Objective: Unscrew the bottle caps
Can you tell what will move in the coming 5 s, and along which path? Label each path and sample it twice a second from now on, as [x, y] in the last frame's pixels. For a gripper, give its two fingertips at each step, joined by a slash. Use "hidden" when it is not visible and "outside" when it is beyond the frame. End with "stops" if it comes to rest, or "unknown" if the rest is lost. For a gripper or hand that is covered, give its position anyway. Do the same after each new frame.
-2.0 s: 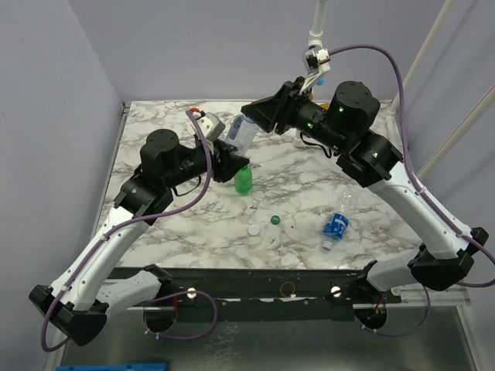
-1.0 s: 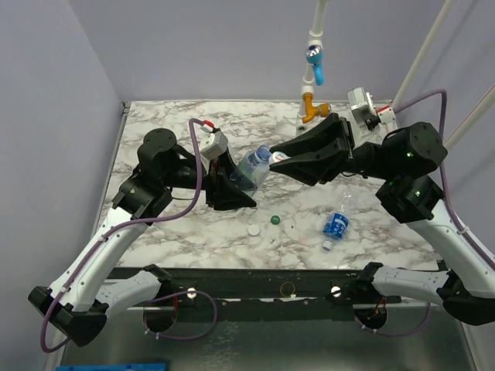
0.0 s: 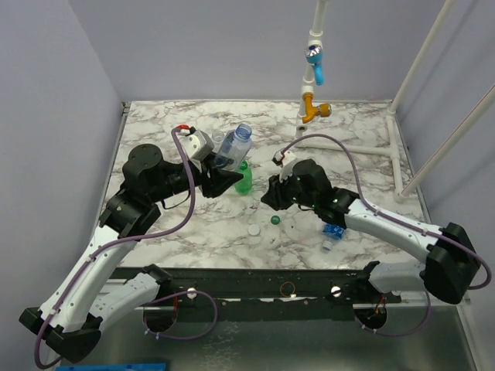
clear bluish plastic bottle: [233, 151] [234, 151] [235, 151] [236, 153] [238, 157] [239, 162] [248, 163] [268, 161] [274, 162] [270, 160] [269, 160]
robot's left gripper: [235, 162]/[243, 174] [235, 162]/[243, 174] [238, 163]/[245, 175] [238, 164]/[245, 175] [242, 168]/[247, 180] [246, 175]/[250, 189] [239, 168]/[251, 196] [214, 165]/[234, 190] [210, 166]/[230, 191] [211, 167]/[231, 193] [216, 170]/[233, 197]
robot's right gripper: [263, 198]/[268, 194] [255, 210]/[261, 206] [255, 217]/[270, 209] [252, 183]/[273, 171] [258, 156]/[275, 131] [240, 154]/[250, 134] [243, 148]/[248, 140] [264, 142]/[273, 137] [264, 140]/[272, 136] [261, 144]/[269, 141] [260, 147]/[275, 141]

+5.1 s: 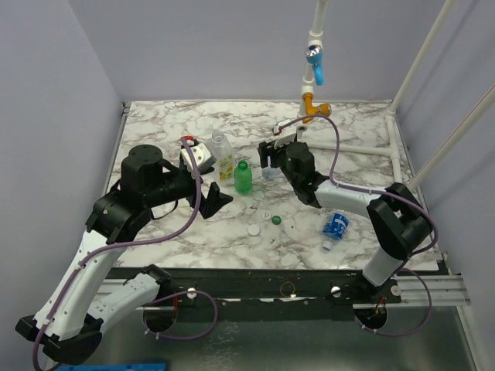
clear bottle with blue label: [338, 220] [338, 220] [338, 220] [338, 220] [315, 203] [284, 179] [253, 155] [232, 166] [224, 187] [220, 176] [219, 155]
white cap with blue top: [327, 246] [327, 246] [327, 246] [327, 246] [312, 232] [292, 214] [272, 196] [261, 202] [255, 215] [256, 196] hidden
robot's left gripper: [216, 170]/[233, 198] [217, 168]/[234, 195] [219, 167]/[236, 194] [221, 169]/[237, 196] [224, 172]/[238, 200] [221, 169]/[232, 205] [215, 169]/[220, 203] [226, 162]/[224, 183] [230, 159]/[227, 174] [223, 153]/[224, 167] [219, 149]/[231, 165]
robot's right gripper: [258, 148]/[278, 141] [272, 148]/[298, 141] [310, 200]/[337, 208] [321, 215]/[346, 229] [318, 221]/[333, 230] [285, 188]/[299, 189] [254, 180]/[262, 175] [234, 197]/[241, 191] [228, 208]/[236, 201] [225, 173]/[245, 158] [232, 124]/[255, 109]

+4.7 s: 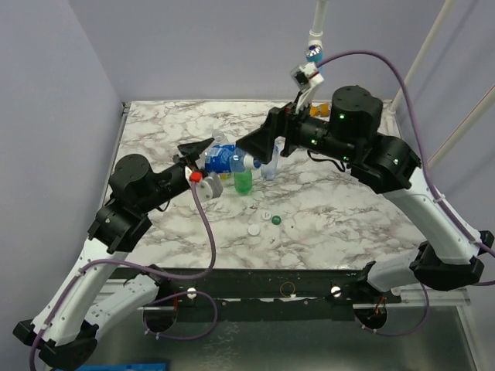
clear bottle with blue label: [217, 158] [221, 152] [220, 150] [227, 162] [228, 160] [221, 142] [217, 137] [217, 140] [230, 175] [230, 158] [222, 143]
white cap with blue top: [254, 162] hidden hidden hidden [240, 124] [231, 109] hidden hidden [248, 148] [244, 127] hidden
robot's left gripper: [215, 141]/[224, 159] [220, 152]/[232, 167] [220, 154]/[233, 166] [237, 157]/[244, 170] [246, 184]/[245, 200] [223, 141]/[234, 154] [216, 138]/[229, 149] [219, 141]/[232, 152] [247, 186]/[246, 203] [245, 173]/[247, 189] [225, 147]/[236, 160]
robot's right gripper: [236, 142]/[259, 127] [223, 123]/[244, 110] [221, 116]/[227, 112] [221, 113]/[225, 106] [234, 152]/[230, 136] [219, 100]/[240, 83] [213, 101]/[231, 91] [212, 100]/[219, 96] [237, 154]/[236, 142] [237, 154]/[243, 118] [215, 108]/[236, 95]

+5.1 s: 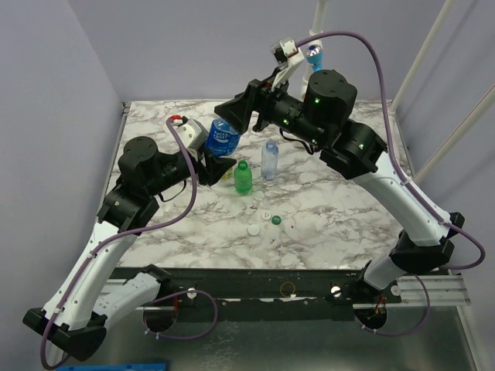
clear bottle with blue label: [220, 141] [225, 150] [236, 174] [232, 166] [224, 140] [224, 139] [224, 138] [225, 140] [227, 143] [230, 147] [236, 155]
robot's left gripper: [225, 146]/[236, 159] [225, 149]/[236, 161] [247, 190]/[244, 207] [246, 176]/[247, 193] [226, 143]/[237, 157] [223, 140]/[235, 154] [223, 143]/[235, 156] [221, 142]/[234, 155] [222, 142]/[234, 155] [231, 148]/[242, 162] [252, 188]/[249, 205]
robot's right gripper: [216, 108]/[234, 97] [219, 106]/[226, 102] [241, 156]/[240, 144] [238, 139]/[248, 105] [217, 99]/[243, 87] [216, 101]/[246, 91] [224, 99]/[249, 90] [222, 99]/[237, 95] [223, 100]/[231, 98] [225, 108]/[231, 103] [244, 154]/[243, 141]

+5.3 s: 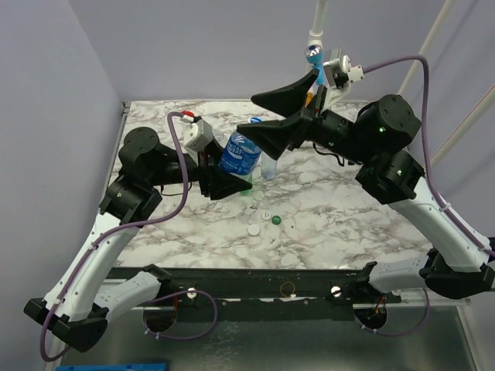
clear bottle with blue label: [237, 156] [237, 165] [236, 173] [235, 182] [235, 151] [228, 139] [231, 148] [236, 162] [234, 155] [227, 137] [227, 136]
white cap with blue top: [254, 123] [254, 133] [253, 142] [252, 152] [252, 117] hidden hidden hidden [259, 141] hidden hidden
robot's left gripper: [249, 166]/[252, 182] [235, 145]/[245, 159] [240, 153]/[248, 167] [249, 193]/[245, 211] [244, 156]/[250, 172] [233, 143]/[243, 157] [231, 145]/[242, 159] [249, 188]/[247, 206] [244, 160]/[249, 177] [226, 139]/[238, 153] [225, 137]/[237, 152]
robot's right gripper: [238, 125]/[251, 98] [234, 105]/[243, 98] [235, 112]/[241, 106] [244, 162]/[241, 150] [230, 115]/[248, 89] [226, 103]/[239, 95] [227, 101]/[233, 97] [248, 158]/[246, 145] [237, 131]/[250, 100] [227, 100]/[249, 89] [227, 100]/[239, 94]

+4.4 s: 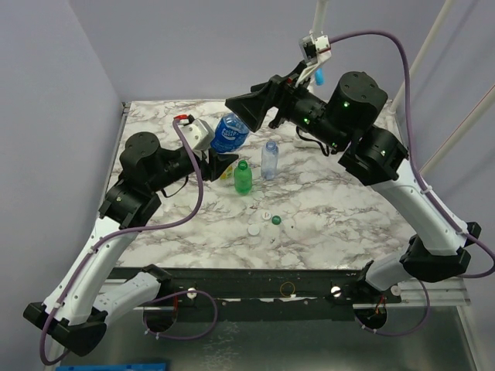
clear bottle with blue label: [227, 137] [227, 136] [232, 147] [238, 160] [230, 144] [228, 139] [231, 147] [238, 168] stops
white cap with blue top: hidden hidden hidden [257, 129] hidden hidden hidden [287, 143] hidden hidden hidden
robot's left gripper: [227, 139]/[238, 154] [225, 137]/[237, 152] [234, 146]/[243, 161] [250, 180]/[250, 197] [234, 144]/[244, 159] [227, 138]/[238, 151] [240, 157]/[247, 173] [248, 182]/[249, 199] [241, 175]/[245, 191] stops
robot's right gripper: [227, 101]/[250, 88] [228, 100]/[242, 93] [230, 110]/[235, 104] [242, 159]/[244, 129] [231, 105]/[255, 87] [225, 100]/[235, 95] [236, 123]/[241, 115] [268, 147]/[270, 134] [279, 190]/[286, 186] [286, 227]/[293, 225] [284, 224]/[292, 223]

